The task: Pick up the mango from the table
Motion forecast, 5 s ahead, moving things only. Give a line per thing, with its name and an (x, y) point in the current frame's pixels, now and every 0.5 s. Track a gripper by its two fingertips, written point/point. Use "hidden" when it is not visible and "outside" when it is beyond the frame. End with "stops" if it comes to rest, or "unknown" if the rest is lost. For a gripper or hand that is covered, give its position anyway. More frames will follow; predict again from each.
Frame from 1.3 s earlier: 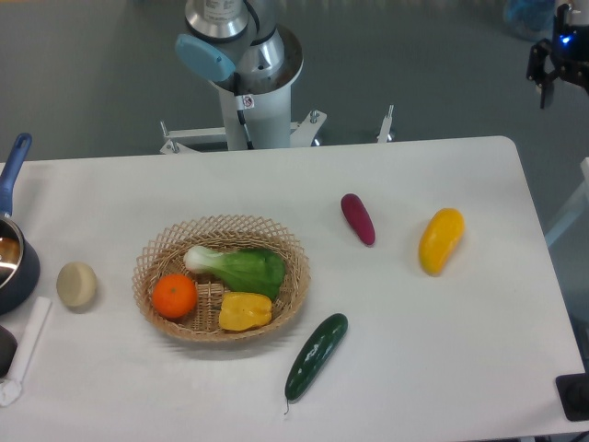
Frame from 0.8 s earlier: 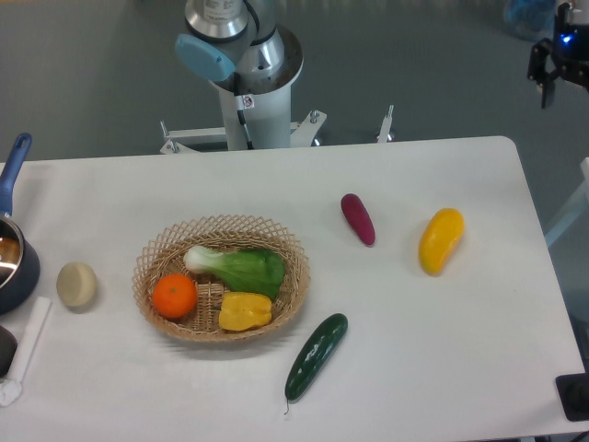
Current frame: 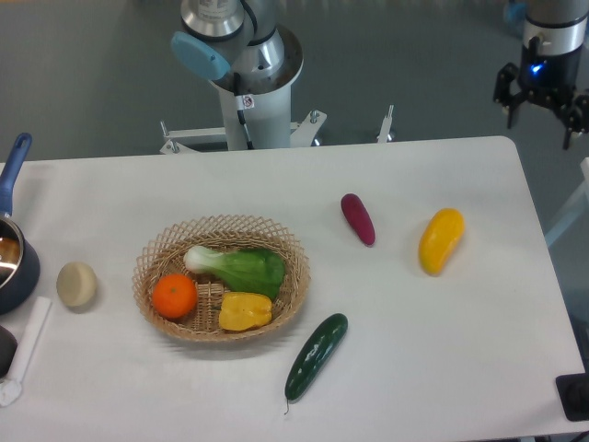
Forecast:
yellow mango: (441, 240) (441, 240) (441, 240) (441, 240) (441, 240) (441, 240) (441, 240) (442, 240) (447, 241) (453, 242) (442, 251)
gripper: (569, 144)/(517, 125) (520, 174)/(468, 157) (497, 200)/(449, 182) (484, 211)/(439, 192) (476, 224)/(433, 205) (473, 227)/(430, 208) (467, 233)/(425, 212) (468, 232)/(426, 212) (459, 233)/(429, 219) (461, 230)/(445, 223) (475, 252)/(451, 247)

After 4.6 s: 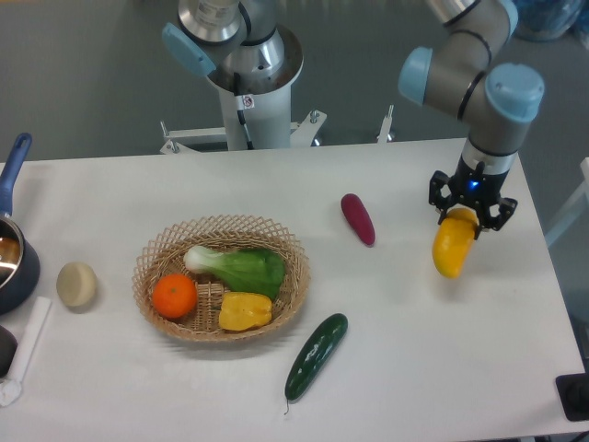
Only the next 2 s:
yellow mango: (454, 242) (438, 254) (420, 258) (408, 257) (402, 258)
gripper: (468, 229)/(451, 221) (471, 254)/(445, 248) (433, 248)/(405, 243) (418, 250)/(388, 245) (417, 249)/(388, 244)

